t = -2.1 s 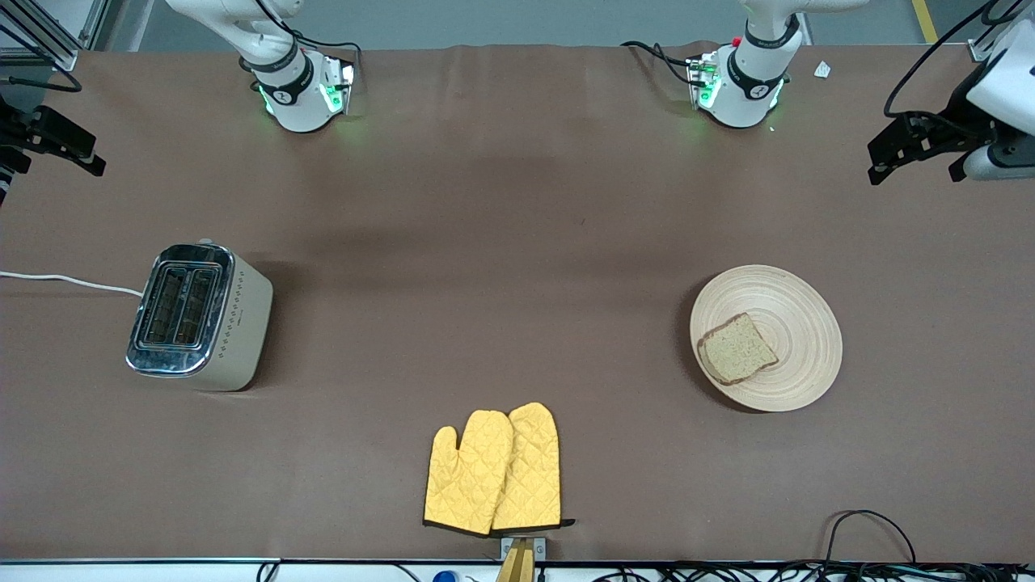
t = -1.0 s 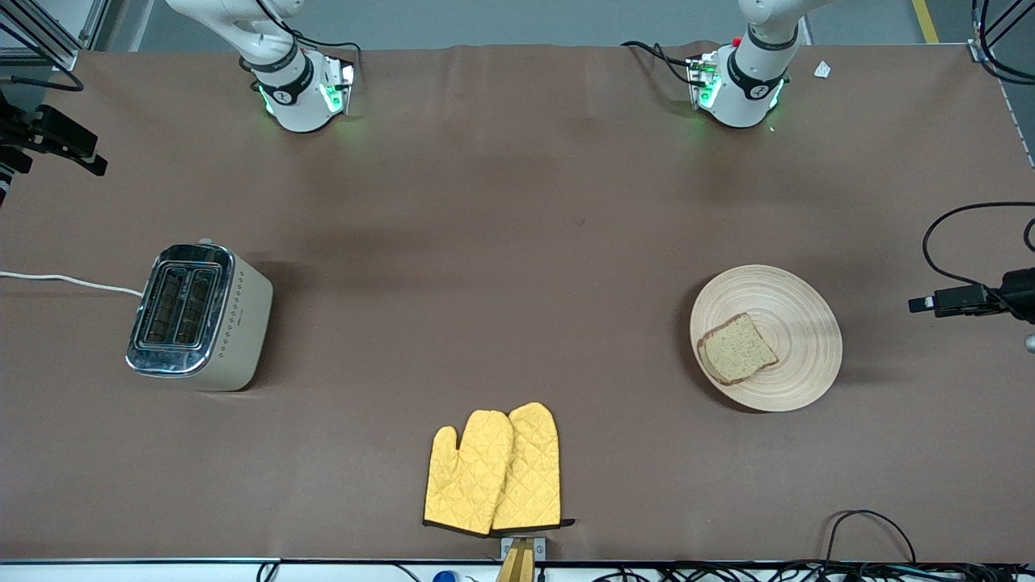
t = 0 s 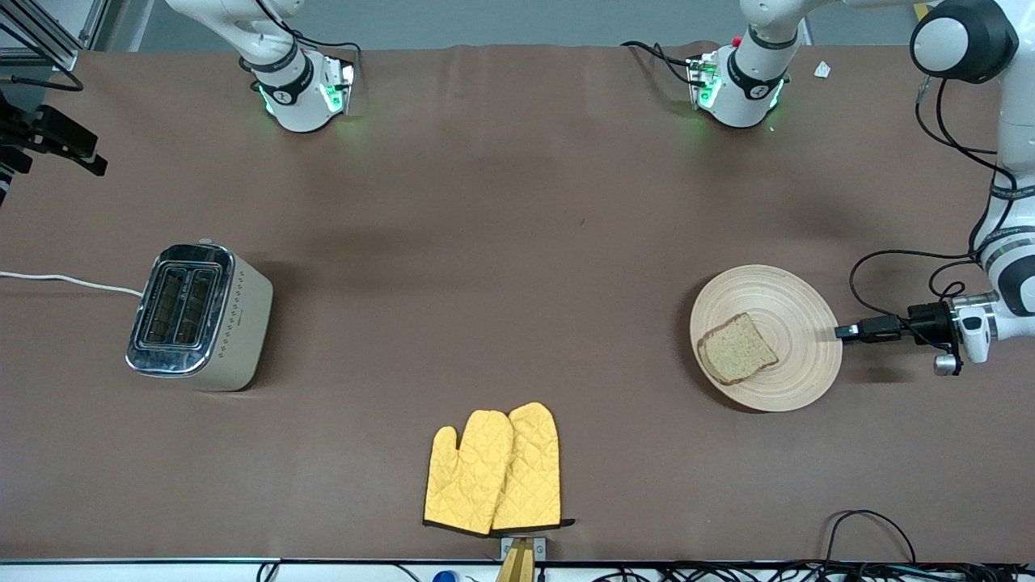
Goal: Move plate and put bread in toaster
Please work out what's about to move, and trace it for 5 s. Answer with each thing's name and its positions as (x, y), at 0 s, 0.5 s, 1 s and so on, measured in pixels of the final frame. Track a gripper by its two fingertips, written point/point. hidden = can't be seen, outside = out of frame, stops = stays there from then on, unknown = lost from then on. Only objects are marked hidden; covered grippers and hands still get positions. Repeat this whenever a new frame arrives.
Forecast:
round wooden plate: (767, 338) (757, 339) (712, 340) (606, 337) (495, 330) (441, 314) (435, 307) stops
slice of bread: (737, 349) (728, 352) (680, 353) (571, 346) (462, 340) (411, 324) (406, 315) stops
robot's left gripper: (838, 333)/(841, 337) (823, 339)/(823, 340) (783, 347)/(783, 348) (676, 351)/(678, 352) (550, 343)/(552, 344) (493, 315)/(496, 316) (496, 327)/(513, 332) (594, 368)/(623, 368) (758, 332)/(799, 329) (832, 256)/(900, 251) (877, 201)/(952, 195)
robot's right gripper: (32, 167)/(102, 170) (32, 167)/(102, 170) (32, 167)/(102, 170) (32, 167)/(102, 170) (31, 167)/(101, 170) (31, 167)/(101, 170) (31, 167)/(101, 170) (65, 174)/(132, 172) (197, 248)/(252, 244) (301, 305)/(349, 302) (345, 313)/(390, 307)

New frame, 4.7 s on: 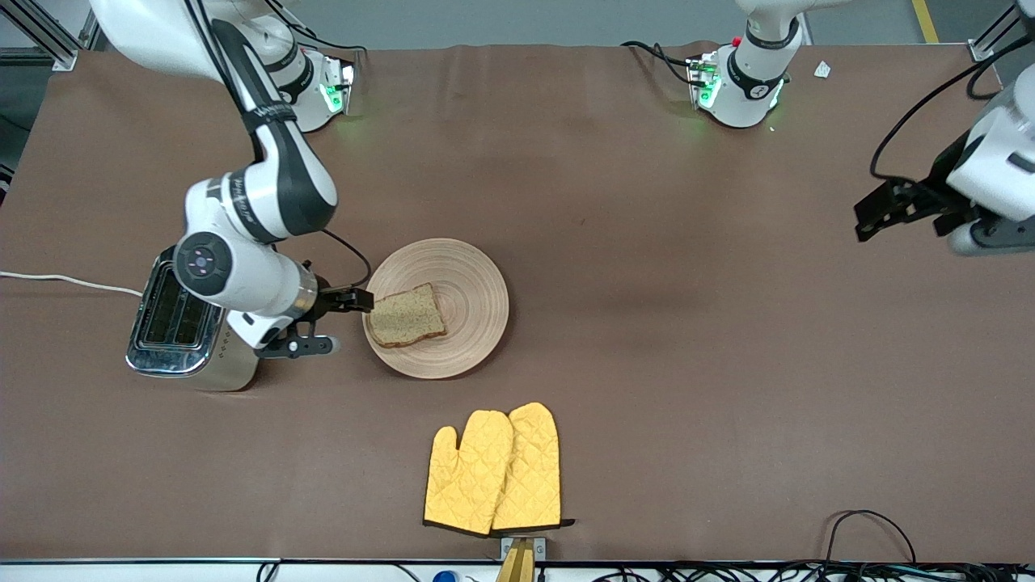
slice of bread: (406, 315) (406, 315) (406, 315) (406, 315) (406, 315) (405, 316) (404, 317) (403, 317) (401, 317) (388, 315) (346, 282)
robot's left gripper: (862, 234)/(934, 229) (876, 205)/(950, 199) (869, 215)/(941, 211) stops
robot's right gripper: (321, 311)/(367, 308) (344, 317)/(390, 309) (351, 325)/(393, 317) (355, 327)/(386, 321) (358, 329)/(383, 324) (359, 330)/(381, 326) (362, 329)/(380, 325) (369, 327)/(374, 326) (370, 327)/(372, 326) (356, 311)/(358, 311) (301, 273)/(303, 273)

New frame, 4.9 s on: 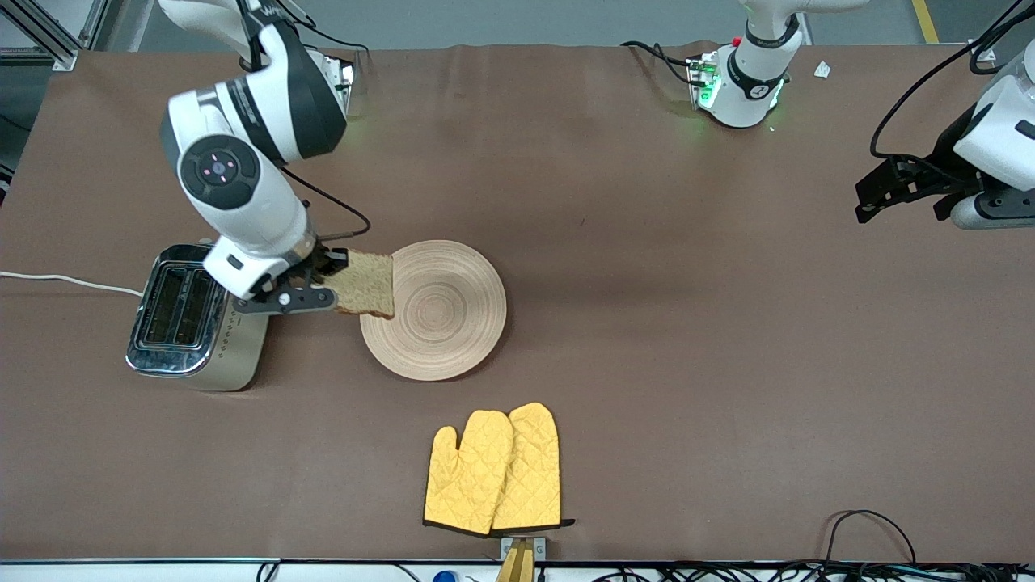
slice of bread: (359, 285) (250, 268) (181, 272) (157, 287) (154, 291) (156, 292) (167, 300) (178, 307) stops
robot's right gripper: (313, 277)/(316, 277) (200, 251)/(203, 251) (116, 253)/(120, 254) (142, 280)/(145, 281) (132, 282)/(134, 283) (130, 282)/(133, 283) (154, 287)/(157, 288) (162, 296)/(166, 297) (150, 294)/(188, 307) (159, 278)/(217, 303) (143, 258)/(208, 282)

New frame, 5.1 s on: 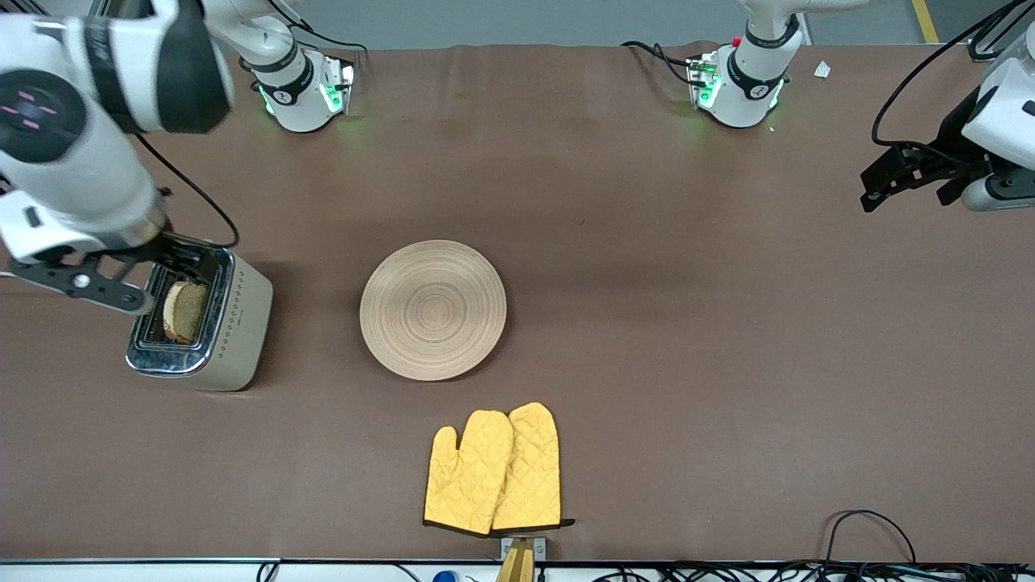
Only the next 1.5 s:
robot's right gripper: (130, 255)/(197, 278) (54, 240)/(126, 254) outside/(72, 238) (2, 222)/(75, 228)

